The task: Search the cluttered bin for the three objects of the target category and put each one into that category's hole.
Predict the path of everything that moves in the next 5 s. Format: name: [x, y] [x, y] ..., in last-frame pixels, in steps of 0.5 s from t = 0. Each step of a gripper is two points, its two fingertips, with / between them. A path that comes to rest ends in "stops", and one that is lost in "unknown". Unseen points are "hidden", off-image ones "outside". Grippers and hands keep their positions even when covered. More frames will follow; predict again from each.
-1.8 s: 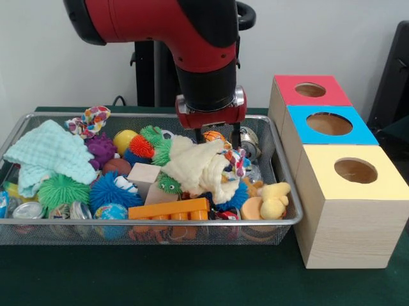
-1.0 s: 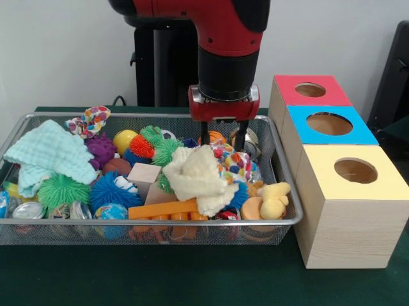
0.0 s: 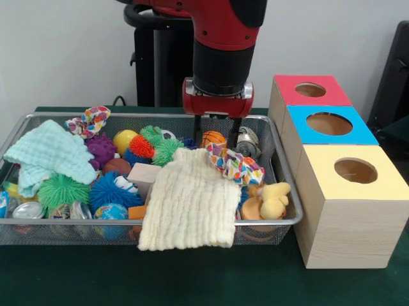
polka-dot fabric scrunchie: [235, 165] [235, 170] [236, 171] [237, 170] [240, 170] [240, 169] [244, 168] [245, 168] [245, 167] stops
gripper: [225, 145]/[200, 144] [220, 154]/[195, 153] [223, 158]/[197, 156] [227, 156]/[202, 154] [225, 151]/[201, 150] [231, 152]/[206, 150] [240, 156]/[216, 154] [245, 160]/[222, 159] [243, 163]/[220, 161] stops

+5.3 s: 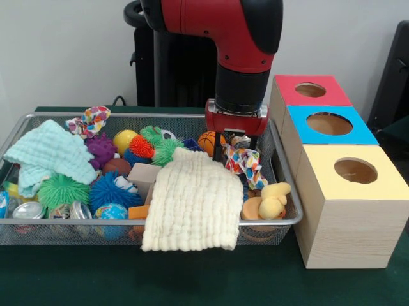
polka-dot fabric scrunchie: [245, 164] [245, 165] [243, 164] [244, 164] [244, 162] [242, 157] [241, 151] [242, 148] [244, 144] [245, 141] [249, 138]
gripper: [241, 162]/[218, 160] [242, 162]/[219, 160] [227, 160]/[227, 160] [230, 160]/[230, 160] [230, 158]/[230, 158] [232, 147]/[232, 147] [231, 139]/[231, 139] [233, 136]/[233, 136] [235, 132]/[235, 132] [235, 127]/[235, 127] [239, 125]/[239, 125]

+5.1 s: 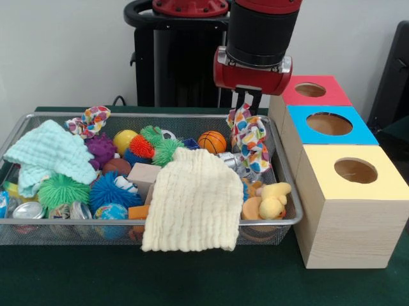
polka-dot fabric scrunchie: [249, 138] [251, 136] [255, 133] [261, 129] [277, 123] [285, 119] [290, 116] [297, 113] [302, 112] [304, 111] [310, 110]
gripper: [240, 125]/[240, 125] [241, 124]/[241, 124] [245, 120]/[245, 120] [248, 116]/[248, 116] [263, 109]/[263, 109] [275, 105]/[275, 105] [276, 102]/[276, 102] [281, 100]/[281, 100] [288, 98]/[288, 98] [290, 97]/[290, 97] [296, 97]/[296, 97]

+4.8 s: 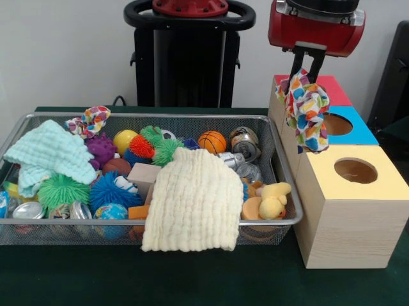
polka-dot fabric scrunchie: [305, 110] [317, 109] [324, 108] [323, 109] [321, 110] [319, 112] [319, 116] [320, 118] [320, 119] [324, 121] [327, 123]
gripper: [292, 97]/[292, 97] [302, 96]/[302, 96] [310, 96]/[310, 96] [309, 96]/[309, 96] [308, 96]/[308, 96] [306, 99]/[306, 99] [306, 103]/[306, 103] [308, 105]/[308, 105] [307, 106]/[307, 106] [311, 107]/[311, 107] [315, 110]/[315, 110]

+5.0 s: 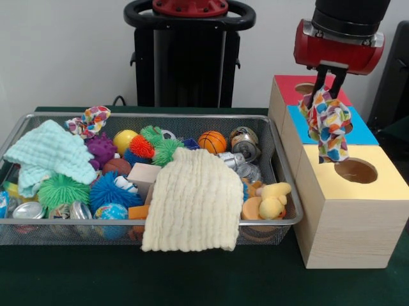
polka-dot fabric scrunchie: [327, 124] [327, 125] [327, 125] [332, 125] [338, 127] [337, 131] [333, 135] [333, 140] [338, 145] [342, 148] [346, 151]
gripper: [315, 111]/[315, 111] [316, 112]/[316, 112] [315, 112]/[315, 112] [320, 112]/[320, 112] [327, 113]/[327, 113] [326, 118]/[326, 118] [318, 124]/[318, 124] [320, 130]/[320, 130] [324, 135]/[324, 135] [329, 138]/[329, 138] [332, 143]/[332, 143]

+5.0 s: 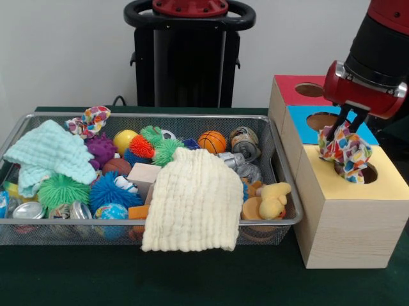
polka-dot fabric scrunchie: [346, 150] [348, 152] [350, 153] [353, 154] [356, 157] [358, 158] [360, 161] [364, 165] stops
gripper: [332, 142]/[332, 142] [334, 146]/[334, 146] [338, 146]/[338, 146] [341, 146]/[341, 146] [344, 150]/[344, 150] [346, 152]/[346, 152] [349, 157]/[349, 157] [355, 162]/[355, 162] [356, 166]/[356, 166] stops

